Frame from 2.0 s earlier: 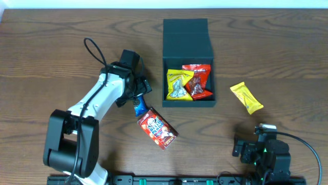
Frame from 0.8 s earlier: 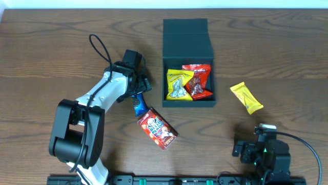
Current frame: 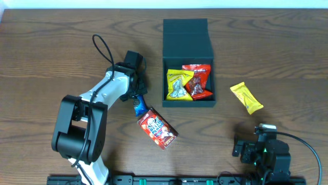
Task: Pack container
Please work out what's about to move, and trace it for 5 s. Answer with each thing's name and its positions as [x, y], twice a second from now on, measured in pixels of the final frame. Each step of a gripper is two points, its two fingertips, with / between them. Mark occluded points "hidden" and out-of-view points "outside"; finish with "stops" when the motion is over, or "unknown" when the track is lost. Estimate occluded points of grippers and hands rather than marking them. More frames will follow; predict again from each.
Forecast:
blue Oreo pack: [137, 96] [137, 96] [138, 96] [138, 96] [138, 96] [149, 88] [162, 79] [170, 77] [169, 77] stops
robot's left gripper: [129, 95]/[141, 91] [133, 96]/[142, 93] [134, 96]/[141, 93] [135, 95]/[141, 93] [135, 95]/[140, 93] [132, 89]/[136, 88] [150, 70]/[155, 71] [169, 75]/[173, 76] [168, 74]/[172, 74] stops

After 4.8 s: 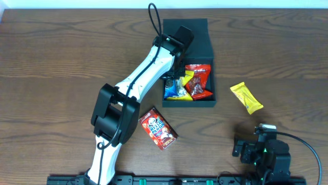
robot's left gripper: [168, 76]/[172, 76] [163, 76]/[177, 75] [162, 64]/[183, 63] [165, 63]/[188, 62] [166, 66]/[189, 65] [164, 67]/[187, 67] [137, 72]/[165, 67] [142, 117]/[166, 107] [147, 129]/[168, 117] [149, 134]/[168, 122] [150, 135]/[170, 123]

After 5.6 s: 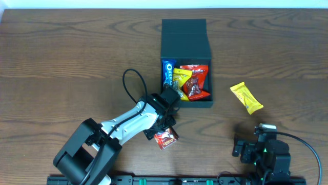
red Hello Panda box: [158, 128] [160, 127] [160, 128] [161, 127] [161, 118] [165, 103] [180, 84] [184, 81] stops
robot's left gripper: [153, 133]/[168, 124] [154, 132]/[167, 125] [155, 132]/[167, 125] [156, 130]/[166, 124] [150, 129]/[159, 124] [154, 100]/[167, 99] [172, 81]/[183, 82] [177, 79]/[186, 80] [177, 75]/[187, 76] [176, 78]/[186, 78] [171, 77]/[188, 78]

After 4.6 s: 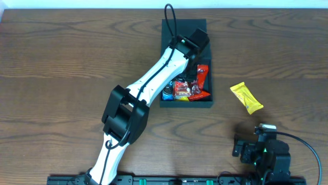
robot's left gripper: [176, 78]/[185, 78] [171, 77]/[189, 79] [173, 70]/[197, 72] [162, 74]/[186, 76] [186, 71]/[211, 75] [216, 82]/[233, 86] [209, 80]/[214, 80] [203, 78]/[206, 78] [196, 81]/[198, 80] [194, 83]/[195, 83] [194, 82]/[194, 82]

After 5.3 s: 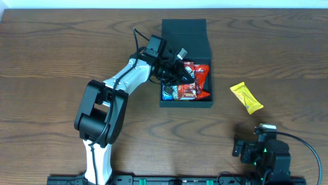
robot's left gripper: [193, 82]/[193, 81] [191, 83]/[191, 83] [191, 83]/[191, 83] [193, 72]/[194, 72] [153, 87]/[174, 90] [119, 105]/[146, 107] [101, 132]/[126, 133] [100, 135]/[124, 136] [98, 125]/[123, 128] [97, 133]/[122, 136] [97, 134]/[122, 136]

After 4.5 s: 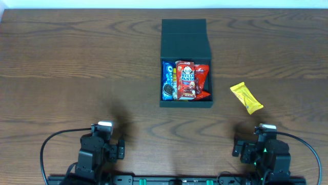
robot's right gripper: [236, 136]/[262, 138] [236, 136]/[262, 138] [240, 126]/[267, 130] [246, 95]/[275, 99] [242, 105]/[268, 100] [243, 100]/[265, 90] [239, 101]/[259, 90] [236, 102]/[254, 90] [236, 104]/[251, 94] [240, 102]/[246, 98] [242, 101]/[245, 99]

